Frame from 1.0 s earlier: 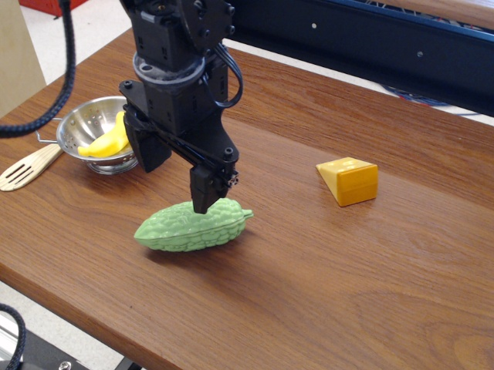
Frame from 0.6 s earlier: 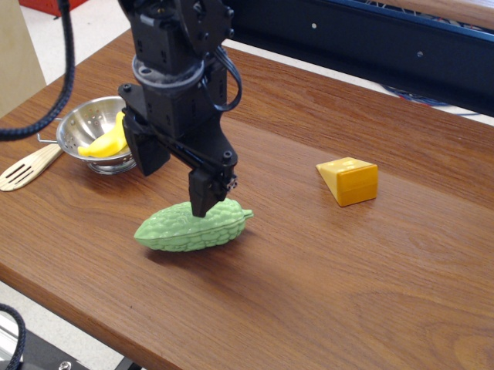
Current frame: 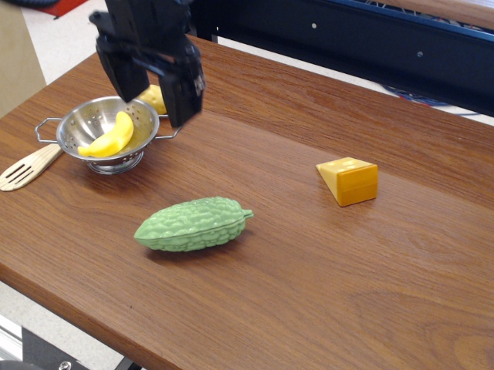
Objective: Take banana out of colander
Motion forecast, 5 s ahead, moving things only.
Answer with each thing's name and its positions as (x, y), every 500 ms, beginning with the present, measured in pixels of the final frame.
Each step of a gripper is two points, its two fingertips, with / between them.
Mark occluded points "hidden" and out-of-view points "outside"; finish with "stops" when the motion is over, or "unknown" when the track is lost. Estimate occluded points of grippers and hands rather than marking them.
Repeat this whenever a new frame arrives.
yellow toy banana: (110, 140) (110, 140) (110, 140) (110, 140) (110, 140) (113, 135) (126, 101) (180, 81) (219, 84) (228, 100) (242, 103)
black robot gripper: (133, 97)/(179, 124) (107, 100)/(149, 122) (84, 111)/(124, 134) (92, 124)/(130, 145) (94, 137)/(127, 152) (105, 135)/(129, 145) (117, 99)/(144, 109) (170, 86)/(199, 91) (207, 91)/(235, 95) (203, 101)/(244, 105) (204, 104)/(256, 108)

